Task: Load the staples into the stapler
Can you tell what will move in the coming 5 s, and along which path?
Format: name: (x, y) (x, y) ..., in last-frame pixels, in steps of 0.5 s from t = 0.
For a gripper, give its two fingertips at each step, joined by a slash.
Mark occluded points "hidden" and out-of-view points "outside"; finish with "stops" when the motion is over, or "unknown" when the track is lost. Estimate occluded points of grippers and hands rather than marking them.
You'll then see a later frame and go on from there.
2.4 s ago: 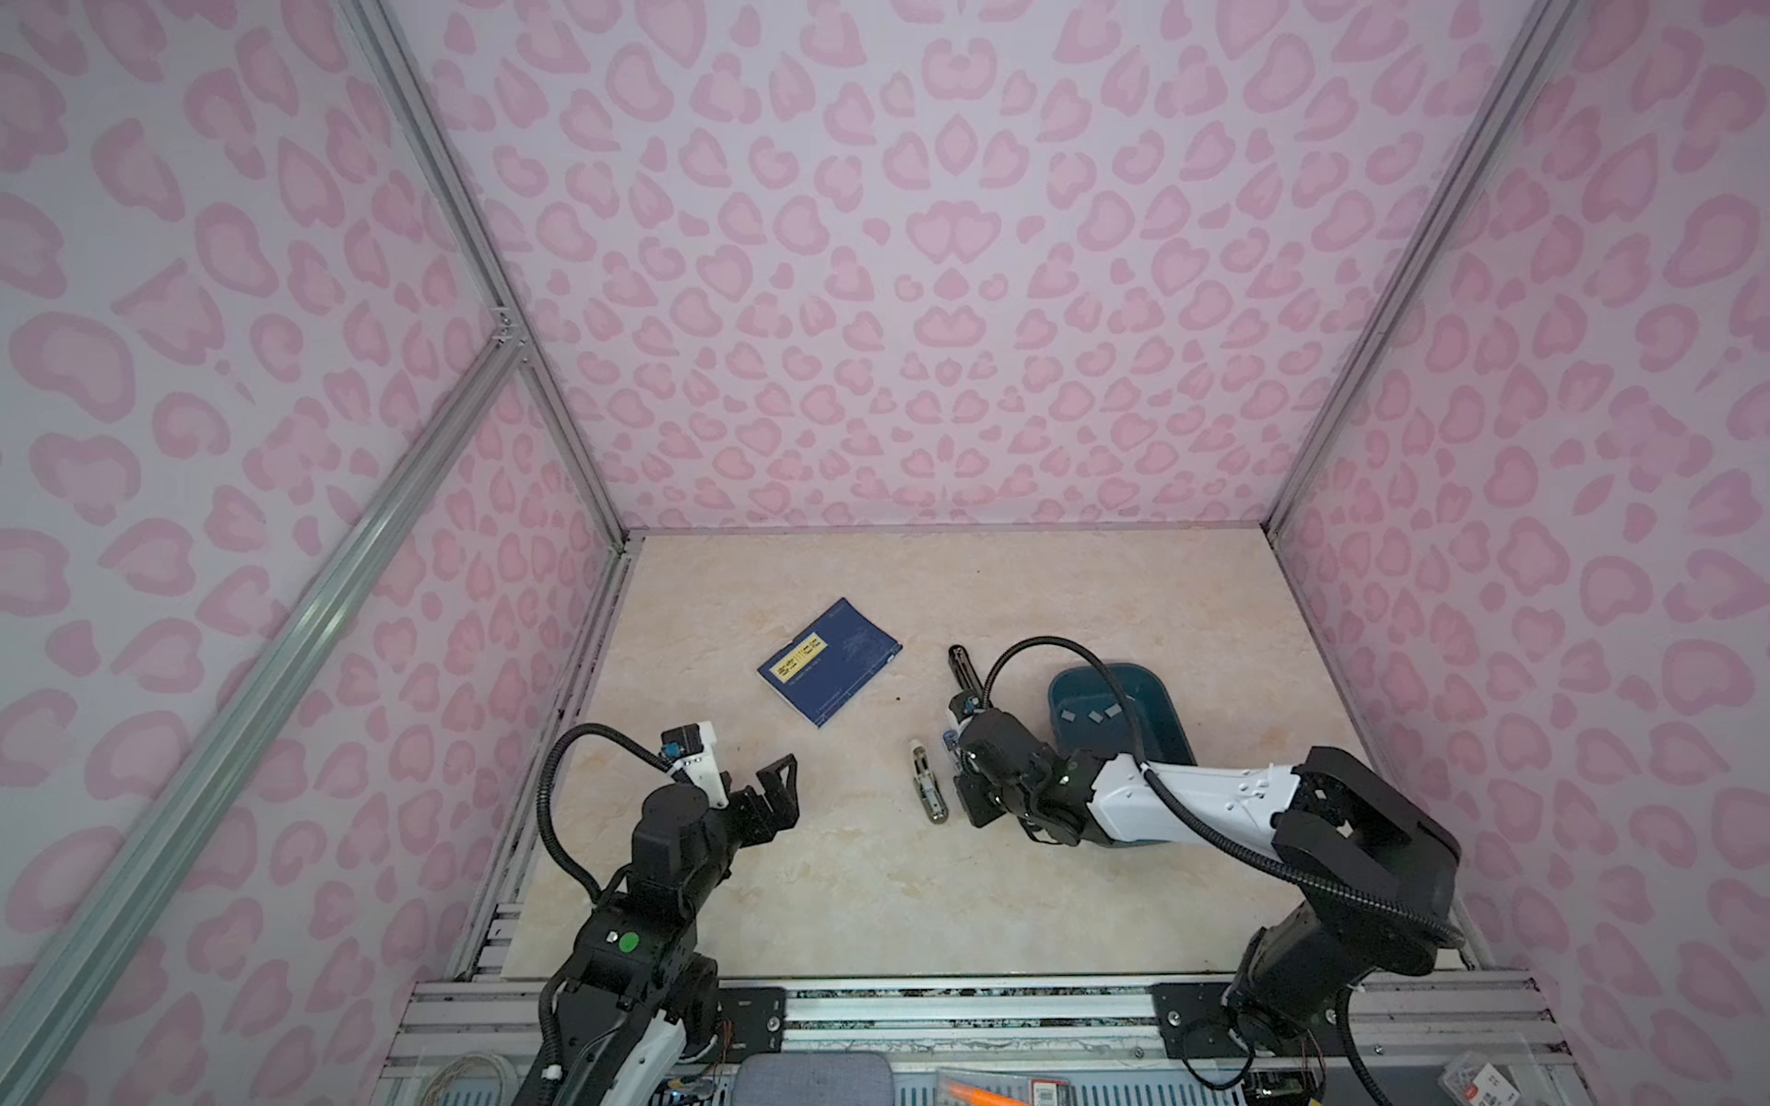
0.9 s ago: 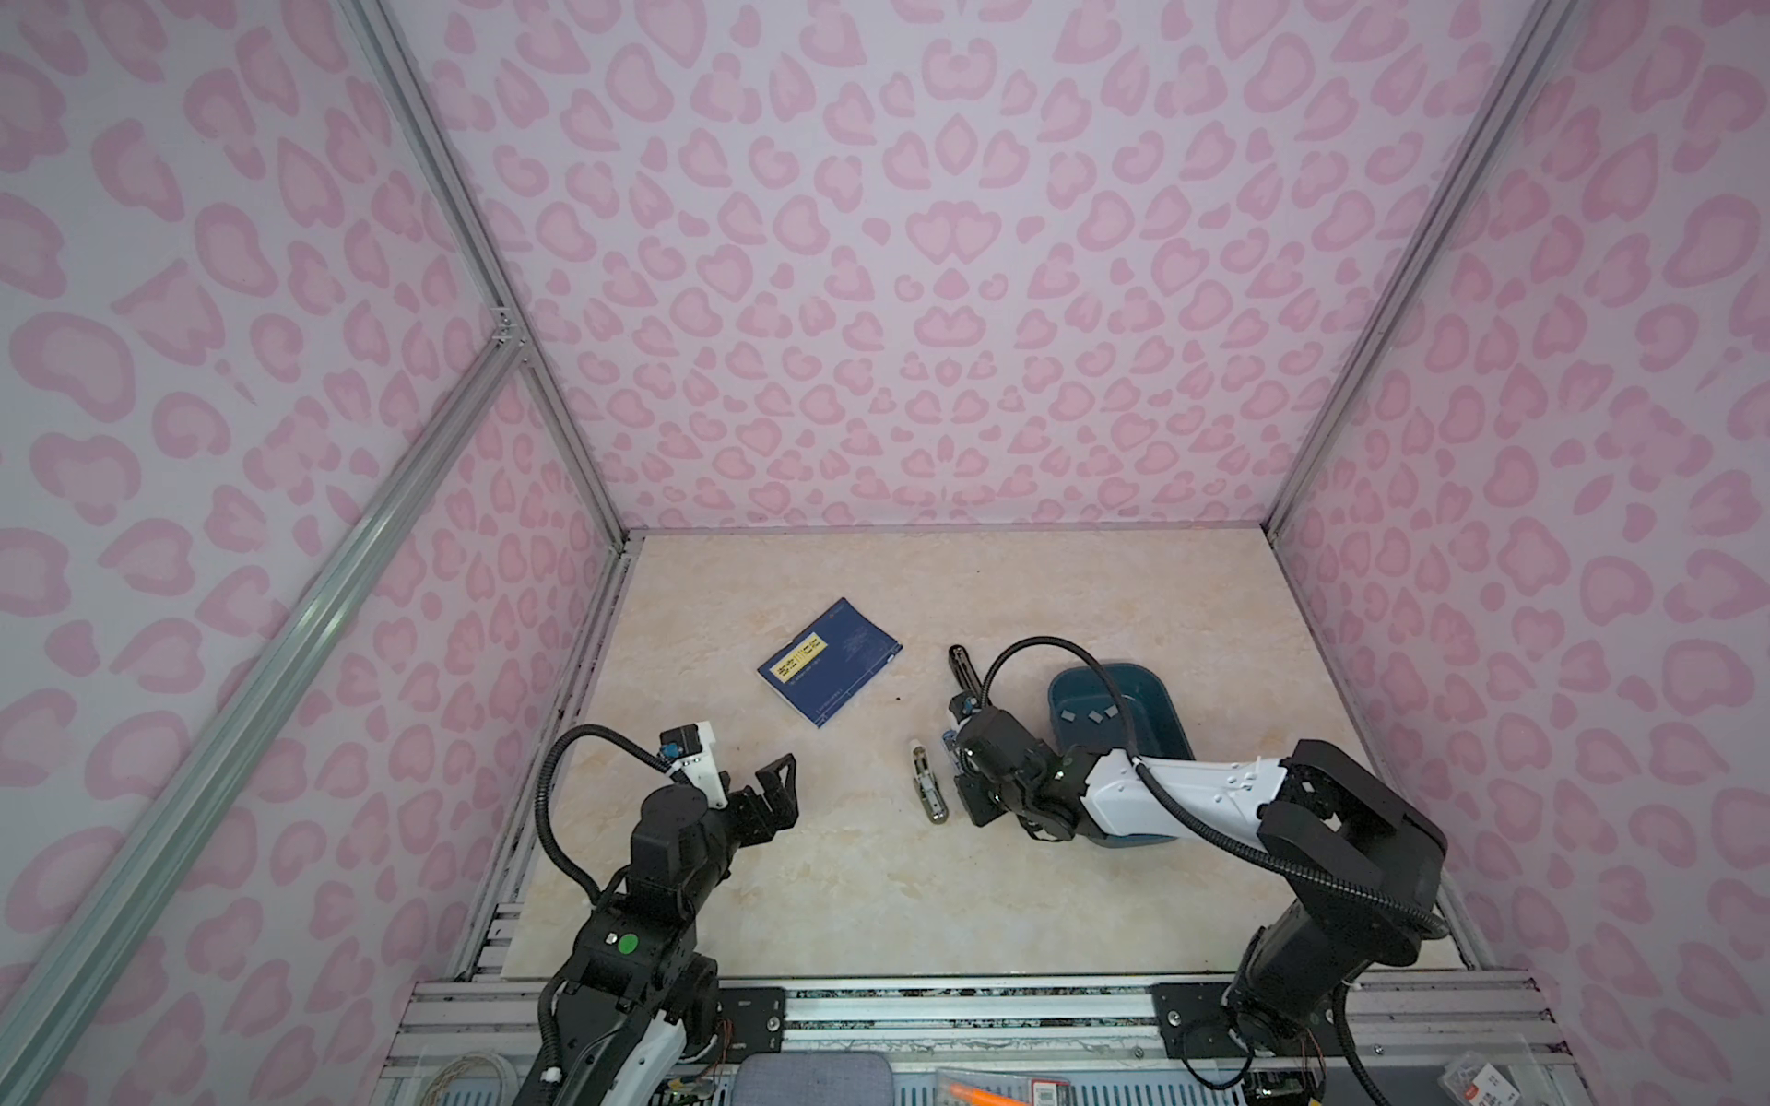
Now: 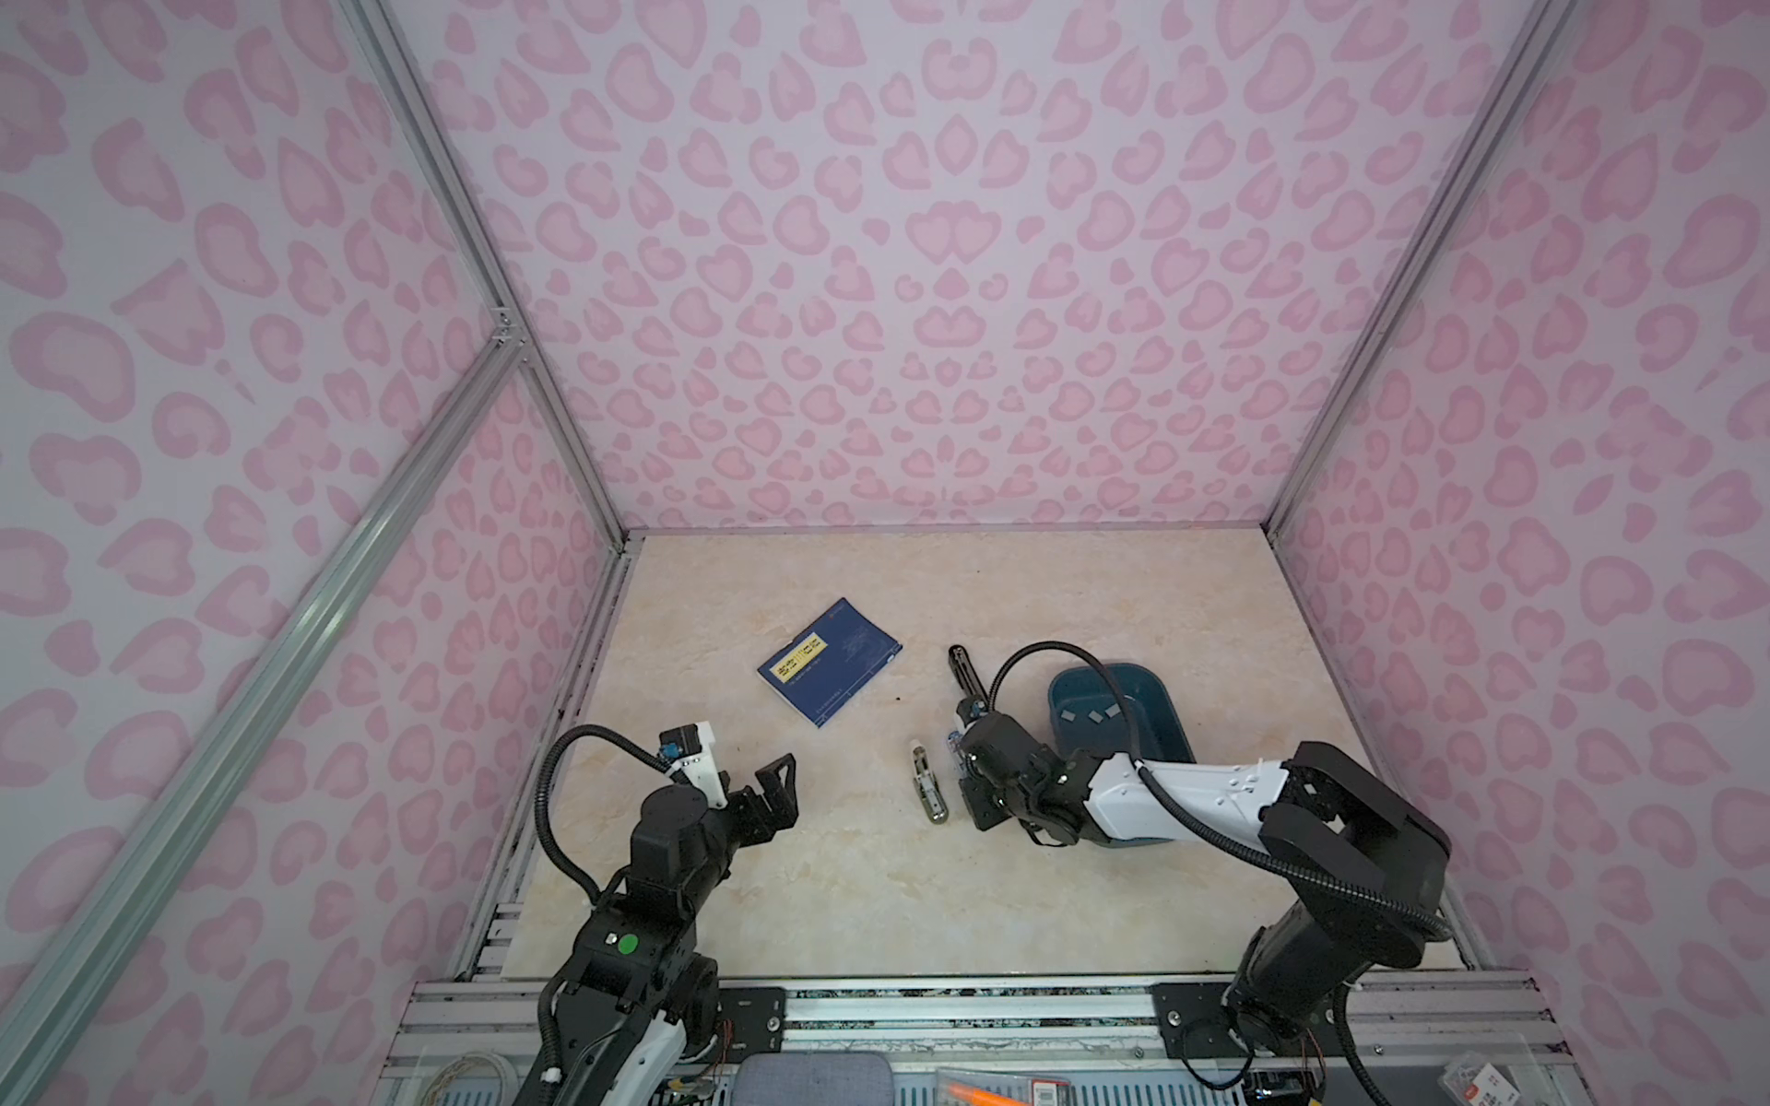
robot's right gripper: (970, 784)/(981, 778) (974, 774)/(991, 765) (1105, 681)/(1129, 682) (1088, 688)/(1108, 687) (1081, 704)/(1100, 703) stops

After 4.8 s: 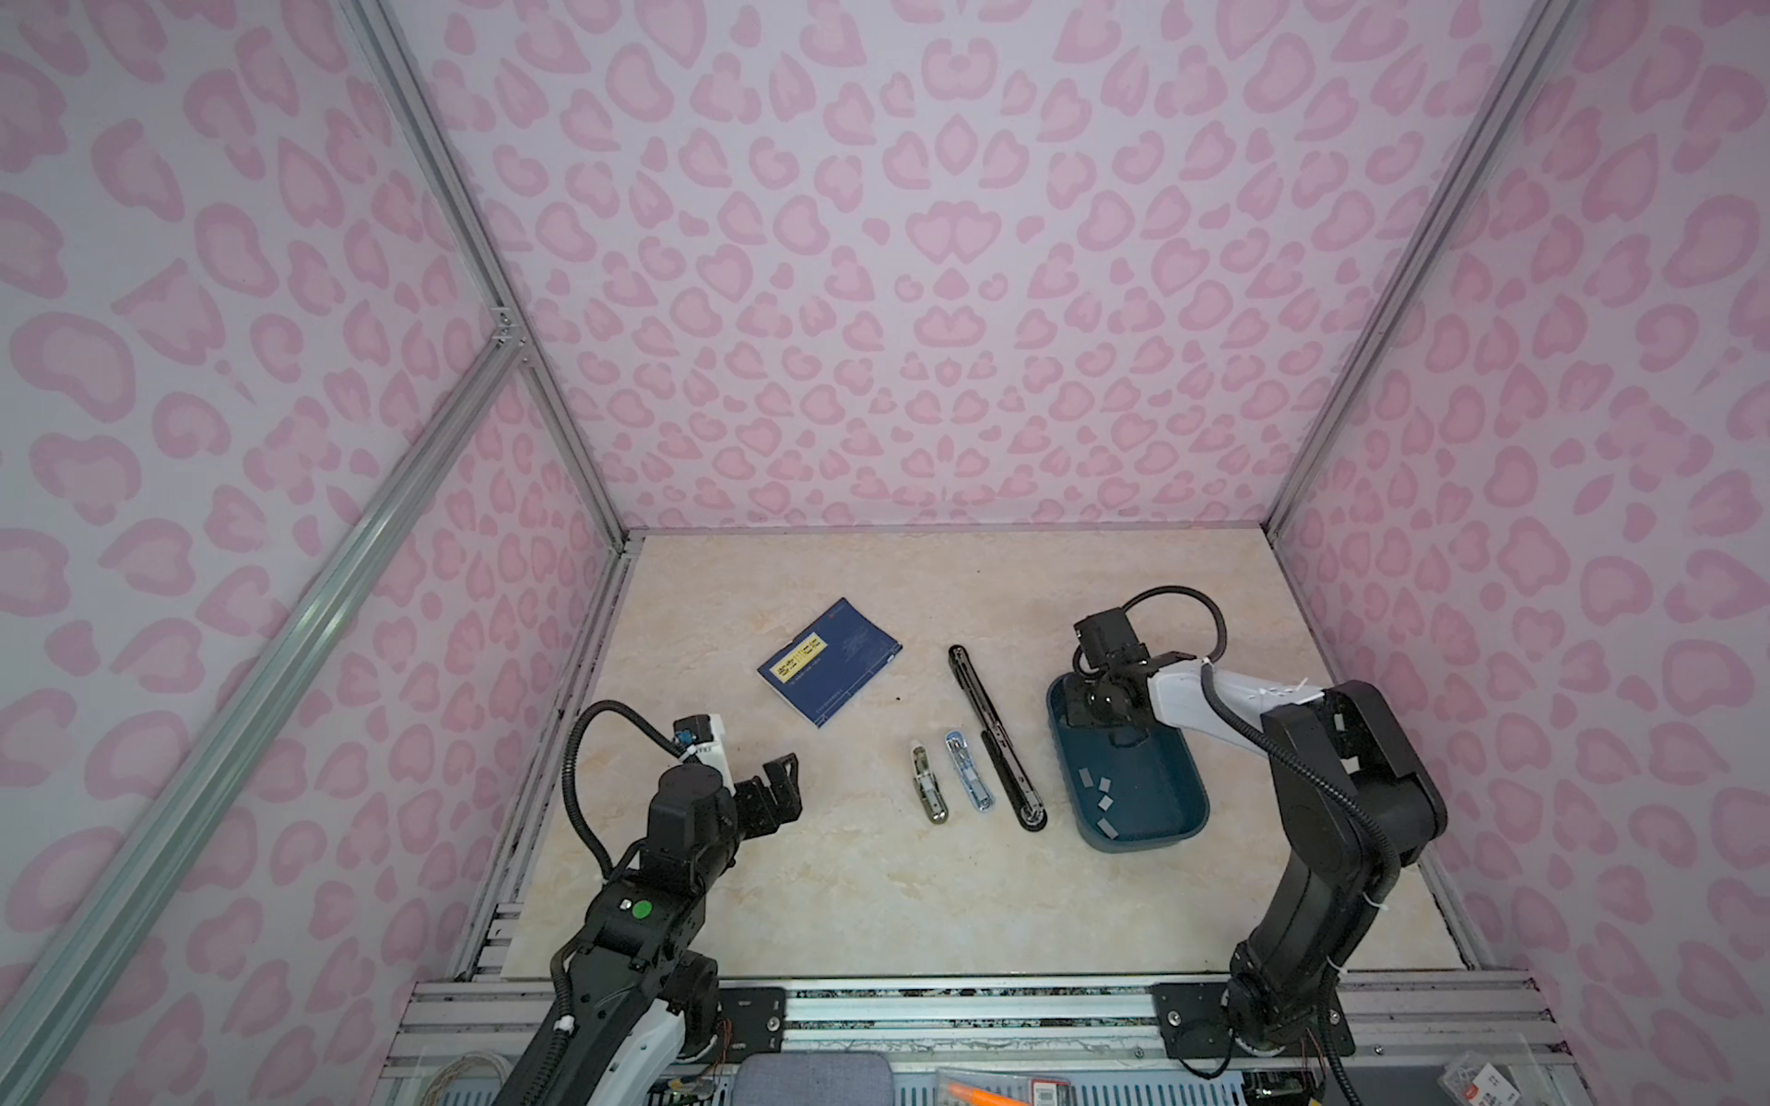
robot's left gripper: (729, 775)/(793, 759) (729, 775)/(793, 759) (728, 774)/(792, 758) (725, 773)/(790, 756) (718, 775)/(783, 754) (713, 776)/(778, 753) (736, 623)/(793, 583) (791, 564)/(833, 512) (801, 562)/(842, 509) (759, 594)/(806, 543) (730, 605)/(779, 553)
robot's right gripper: (1080, 708)/(1090, 708) (1081, 708)/(1087, 708) (1087, 711)/(1093, 711) (1088, 708)/(1095, 708) (1042, 701)/(1050, 699) (1094, 703)/(1107, 703) (1106, 717)/(1127, 720) (1094, 709)/(1116, 714) (1076, 708)/(1094, 711) (1093, 727)/(1113, 727) (1100, 730)/(1117, 730)

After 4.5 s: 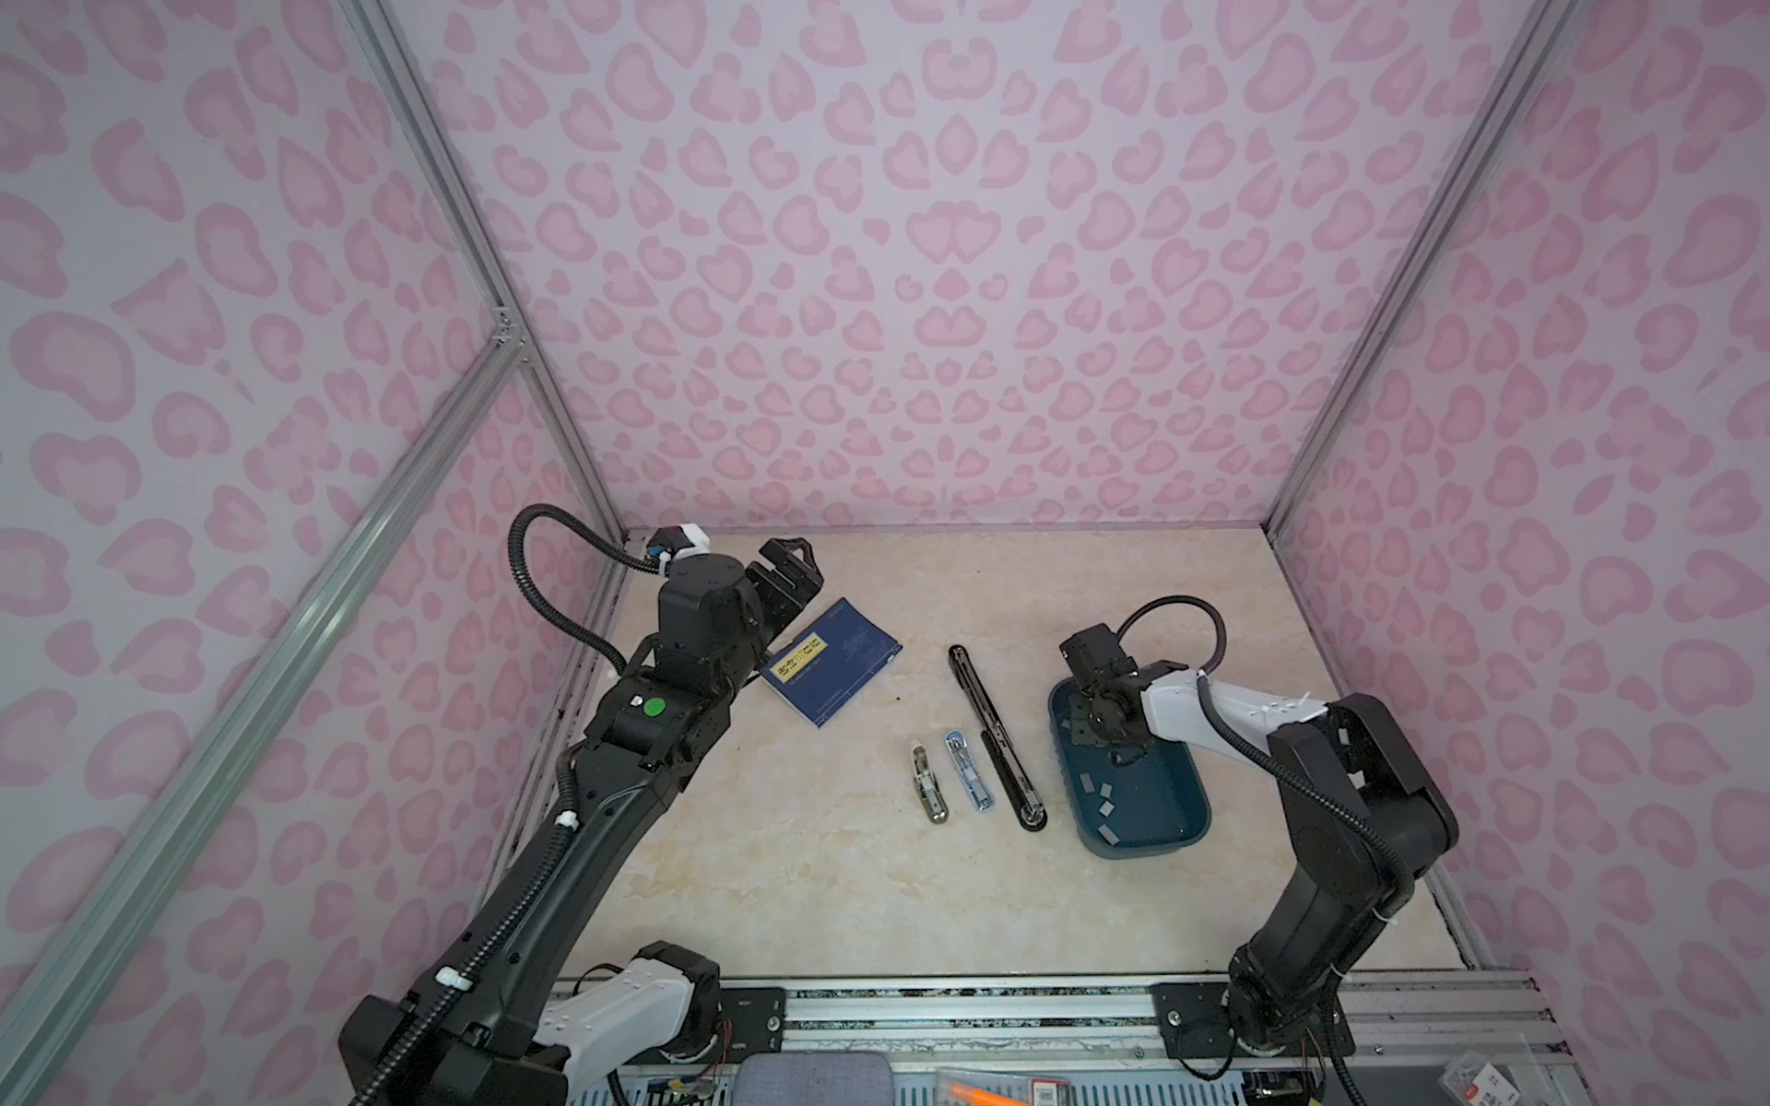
robot's left gripper: (759, 594)/(806, 543) (730, 605)/(779, 553) (726, 610)/(776, 559) (721, 615)/(771, 564) (722, 617)/(771, 565) (723, 618)/(772, 568) (725, 669)/(789, 638) (710, 778)/(779, 749) (741, 797)/(804, 780) stops
robot's right gripper: (1093, 727)/(1113, 727) (1100, 730)/(1117, 730) (1098, 724)/(1110, 724) (1100, 725)/(1110, 726) (1100, 730)/(1114, 730) (1103, 731)/(1110, 731) (1092, 704)/(1099, 704) (1030, 721)/(1037, 719) (933, 767)/(939, 765) (927, 779)/(932, 777) (928, 787)/(933, 785)

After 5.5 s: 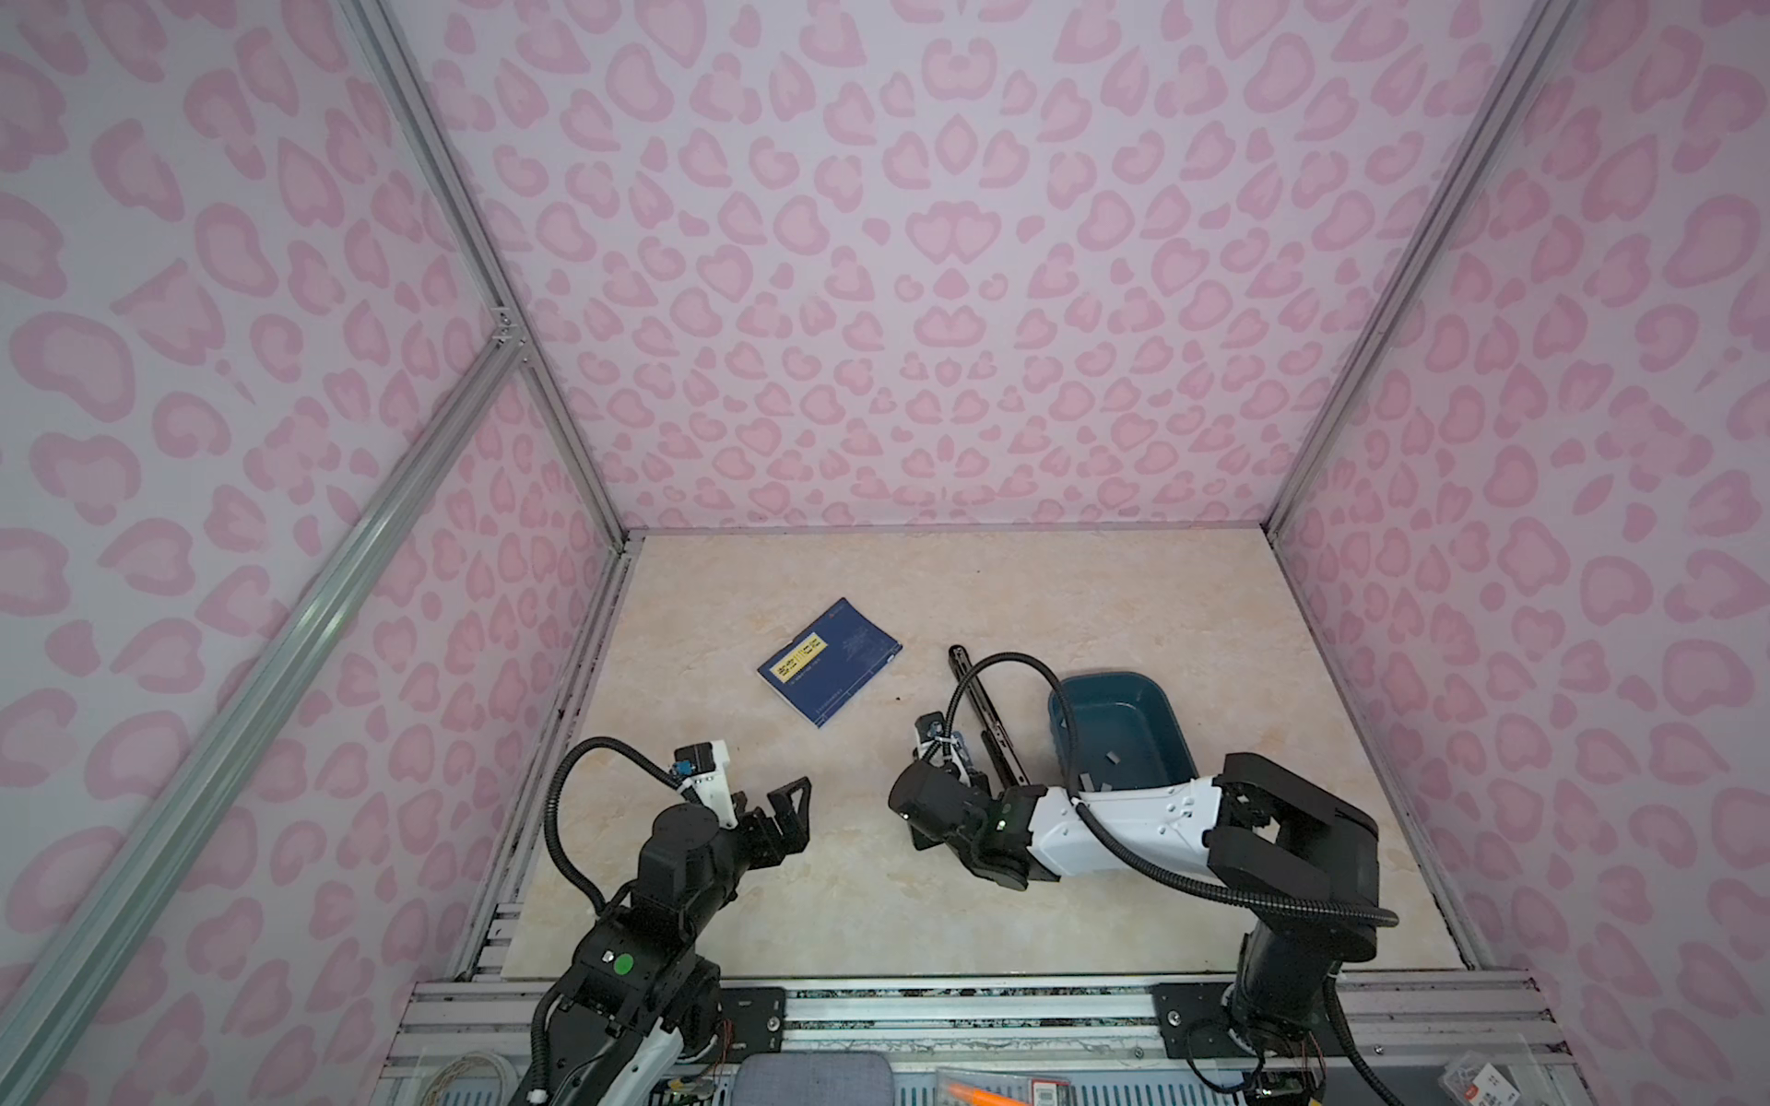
robot's left gripper: (746, 794)/(807, 782) (746, 794)/(807, 782) (746, 794)/(807, 782) (746, 794)/(807, 782) (746, 794)/(807, 782) (746, 794)/(807, 782) (746, 795)/(807, 782) (746, 795)/(807, 782) (744, 795)/(806, 781) (780, 774)/(835, 760) (832, 741)/(886, 733)
robot's right gripper: (924, 787)/(929, 786) (926, 789)/(931, 787) (926, 787)/(931, 786) (928, 790)/(933, 788) (928, 792)/(933, 791) (922, 801)/(943, 794) (932, 789)/(948, 784) (935, 793)/(949, 789) (940, 795)/(954, 791) (936, 816)/(967, 800) (921, 827)/(948, 808)

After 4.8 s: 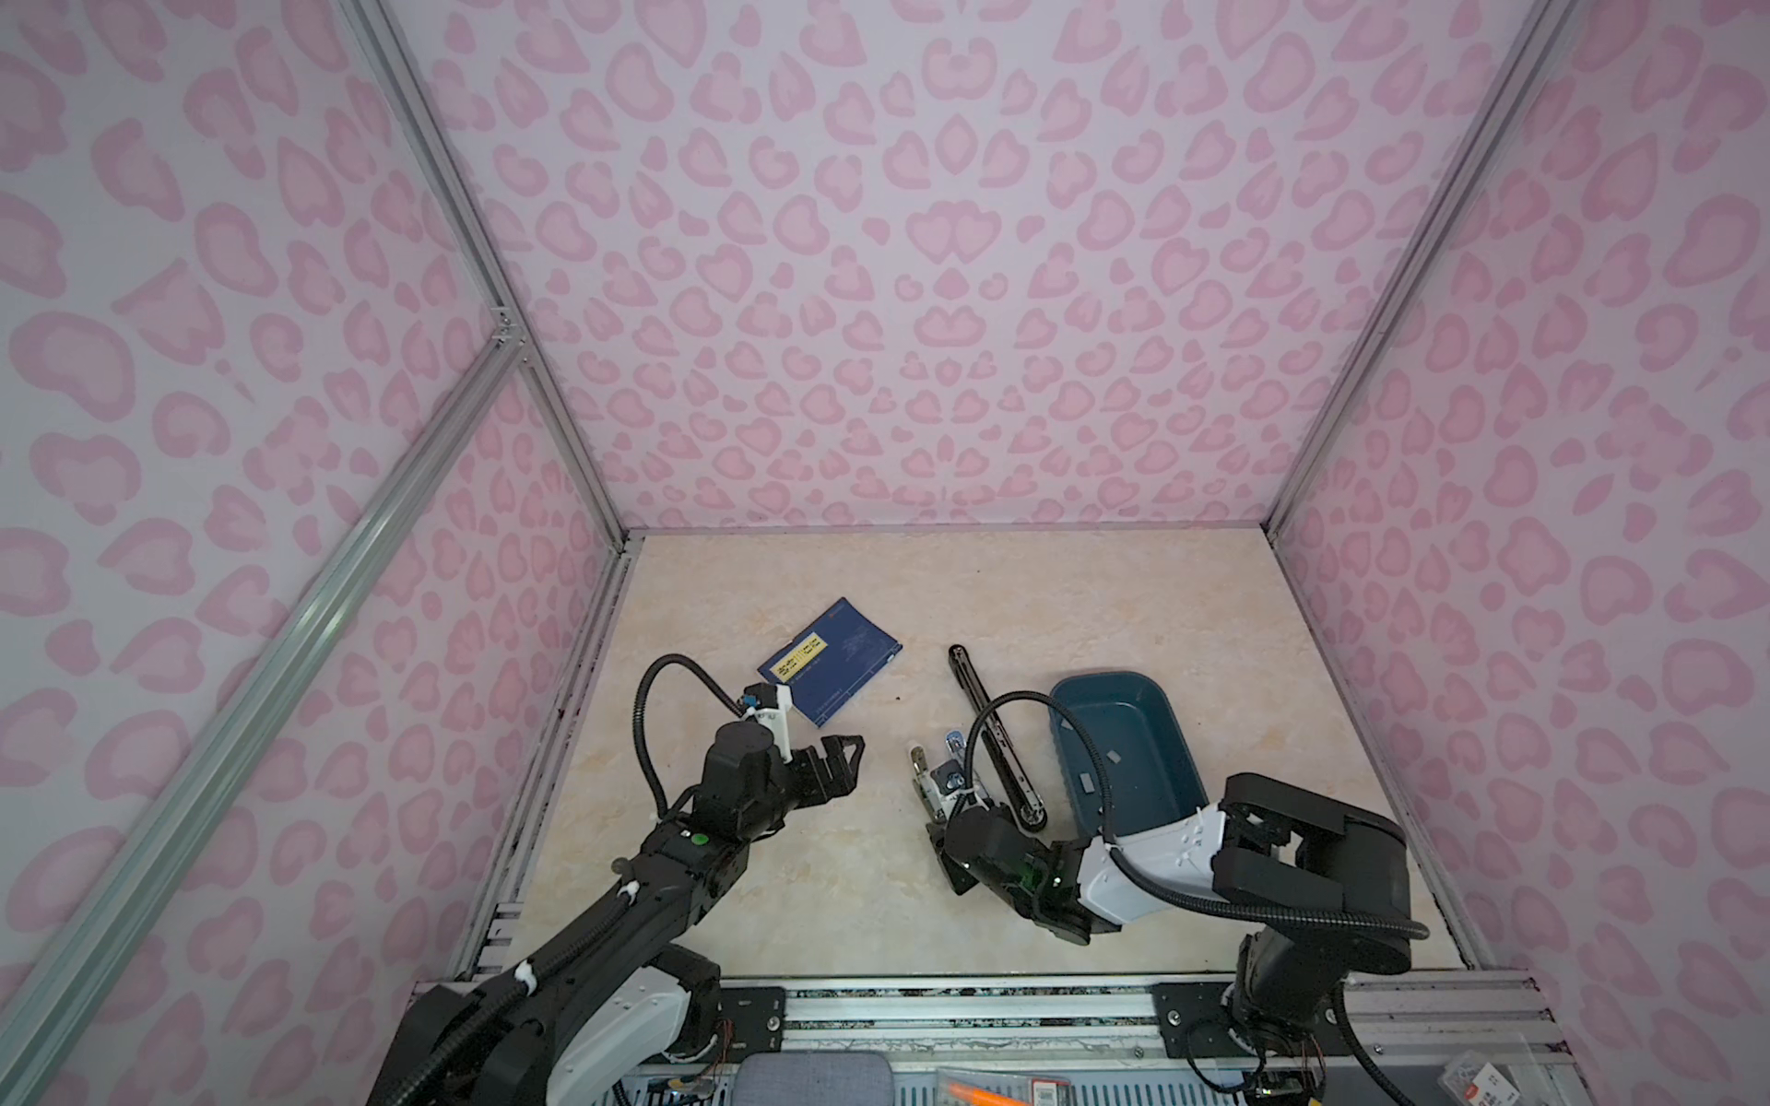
robot's left gripper: (809, 754)/(863, 743) (855, 731)/(907, 727) (869, 732)/(919, 733) (888, 761)/(916, 764) (908, 760)/(931, 766) (926, 793)/(944, 803) (904, 786)/(926, 793) stops

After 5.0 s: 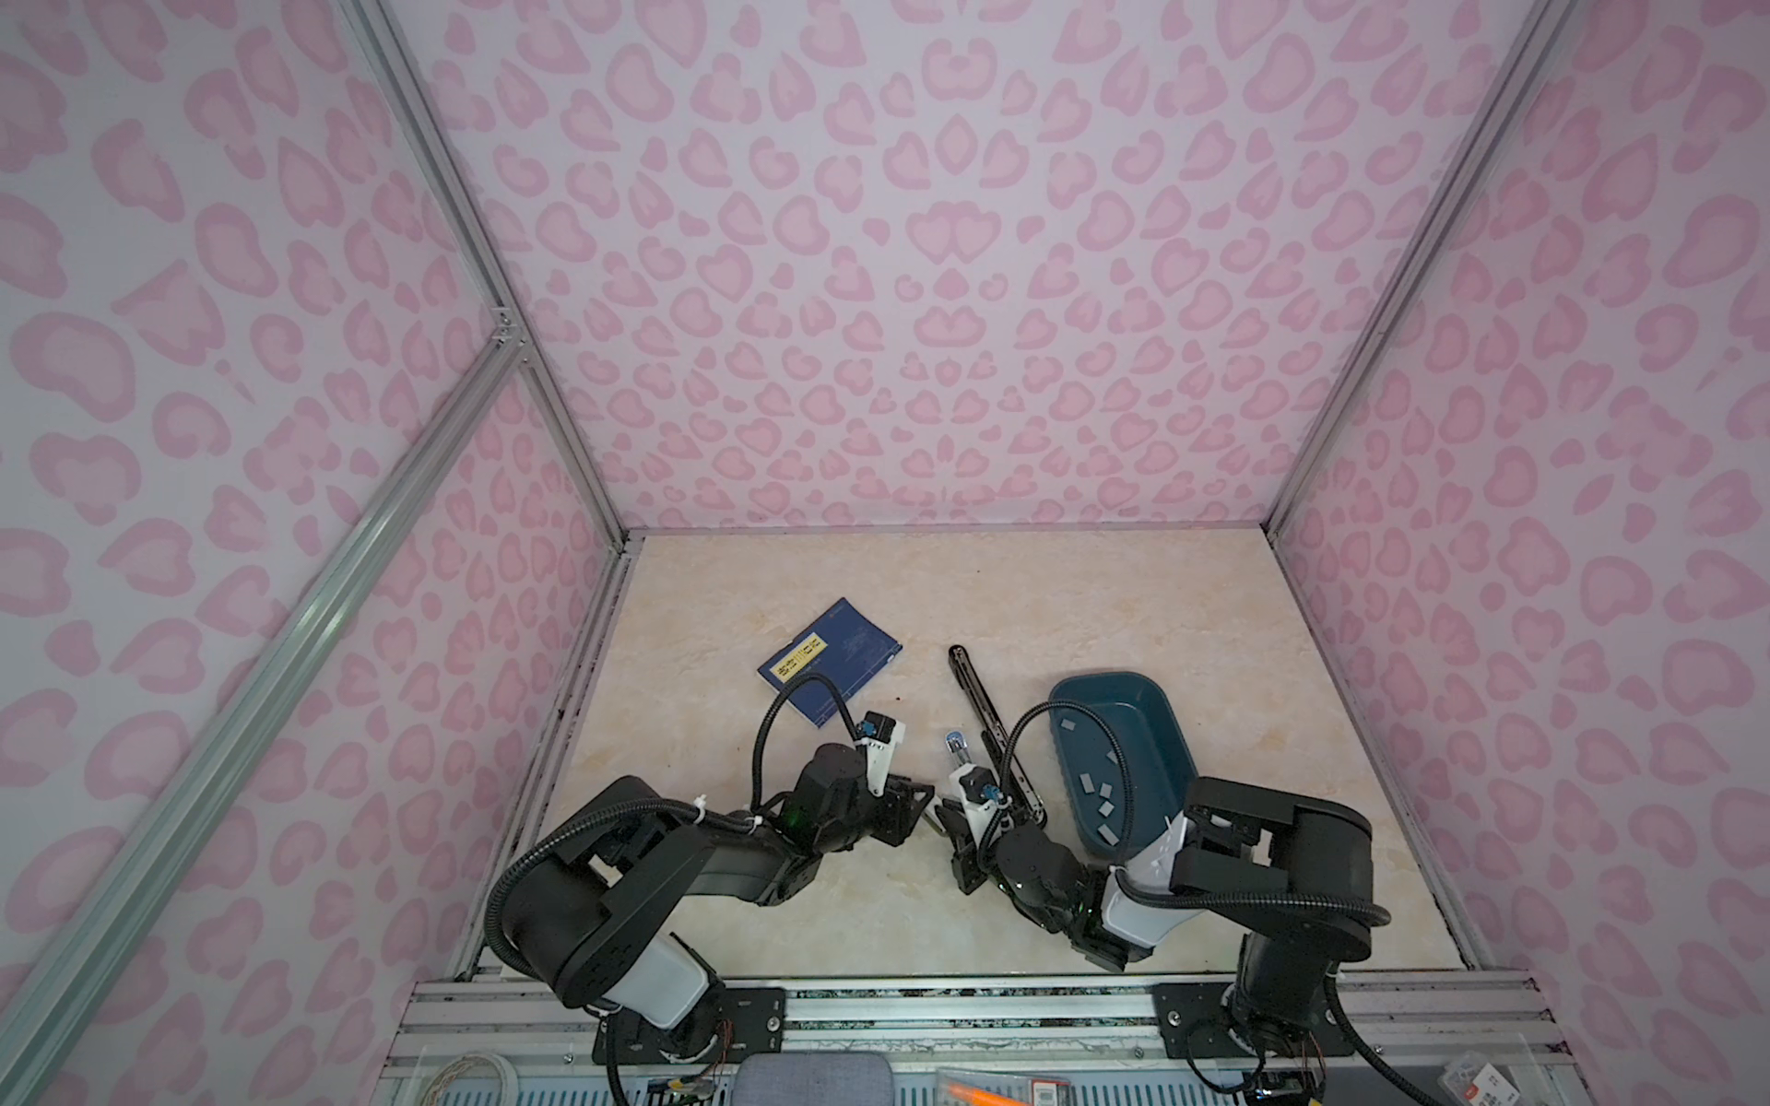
small beige stapler: (940, 813) (940, 813) (940, 810) (909, 805) (880, 805) (857, 813) stops
robot's left gripper: (912, 786)/(933, 794) (914, 787)/(935, 796) (903, 781)/(928, 790) (862, 765)/(896, 773) (779, 768)/(828, 762) (762, 771)/(815, 761) (781, 757)/(843, 749) (834, 748)/(894, 747) (841, 751)/(900, 750) (860, 751)/(917, 749) (900, 749)/(943, 746)
robot's right gripper: (940, 815)/(945, 811) (942, 818)/(948, 815) (928, 822)/(951, 805) (923, 829)/(941, 814) (861, 815)/(873, 808) (845, 823)/(875, 806) (940, 789)/(972, 776) (963, 802)/(992, 789) (954, 801)/(971, 793) (939, 805)/(950, 798) (938, 807)/(945, 803)

